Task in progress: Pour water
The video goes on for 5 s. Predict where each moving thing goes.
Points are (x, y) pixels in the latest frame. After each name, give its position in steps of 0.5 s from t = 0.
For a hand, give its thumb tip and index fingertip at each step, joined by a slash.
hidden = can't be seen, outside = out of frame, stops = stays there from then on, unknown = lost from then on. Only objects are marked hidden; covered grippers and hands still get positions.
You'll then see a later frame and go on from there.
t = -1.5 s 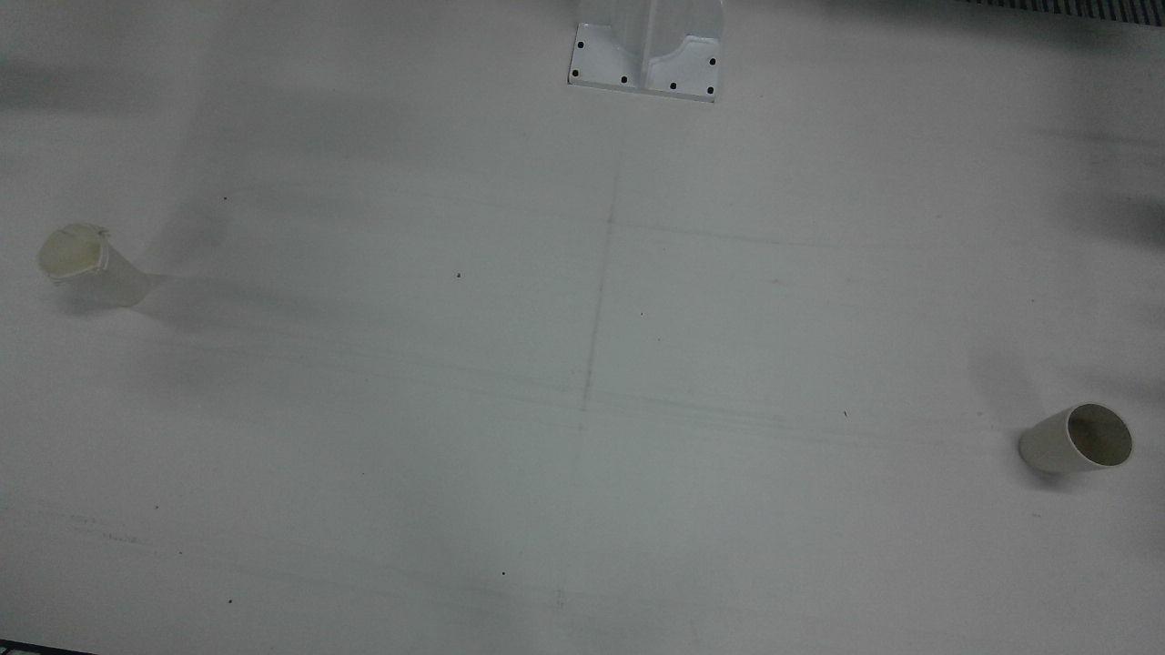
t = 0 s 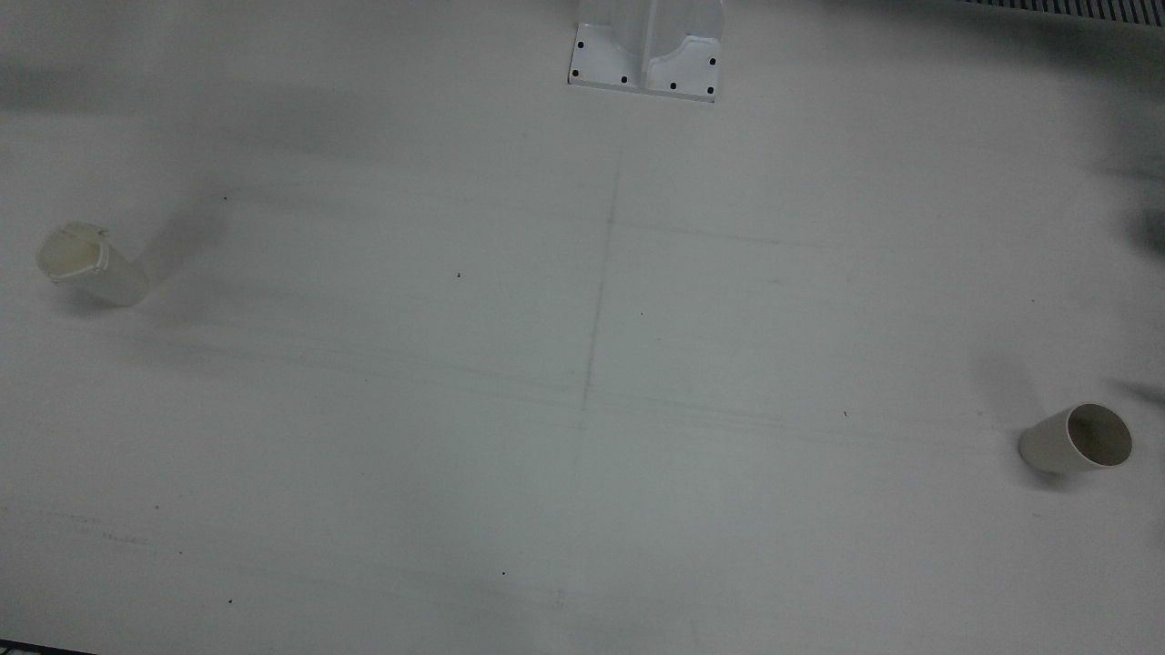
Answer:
beige open cup: (1076, 440) (1076, 440) (1076, 440) (1075, 440) (1074, 440) (1073, 440) (1074, 439) (1080, 435) (1087, 432) (1098, 426) (1118, 419)
right robot hand: outside outside outside (1073, 362)/(1098, 530) (1055, 368)/(1079, 506) (1036, 374)/(1060, 481) (1024, 382)/(1048, 464) (1025, 393)/(1054, 462) (1027, 405)/(1060, 461) (1040, 407)/(1075, 456) (1066, 398)/(1103, 447)

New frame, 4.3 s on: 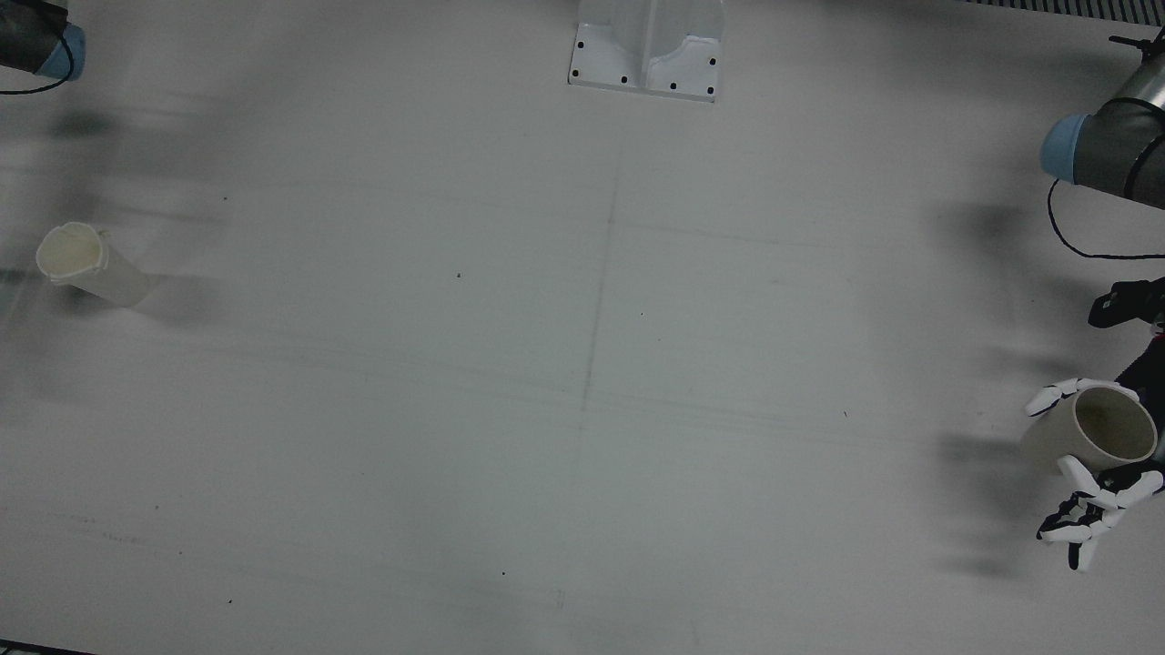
translucent cream cup: (93, 266) (93, 266) (93, 266) (113, 266) (147, 264) (189, 261) (185, 216) (165, 153) (246, 141) (421, 174) (462, 202)
beige open cup: (1090, 429) (1110, 422) (1129, 415) (1148, 409) (1157, 402) (1160, 395) (1008, 355) (796, 303) (681, 275) (658, 267) (666, 271)
left robot hand: outside outside (80, 213)/(2, 322) (158, 235)/(108, 328) (194, 241)/(163, 316) (212, 239)/(195, 298) (215, 193)/(190, 240) (212, 129)/(170, 166) (298, 109)/(265, 153) (466, 128)/(466, 196) (508, 155)/(523, 236)
right robot hand: (1028, 411)/(1063, 460) (1055, 402)/(1092, 451) (1082, 393)/(1120, 442) (1108, 387)/(1150, 438) outside outside outside (673, 246)/(657, 298) (663, 240)/(644, 295) (642, 229)/(618, 288) (648, 233)/(625, 292)

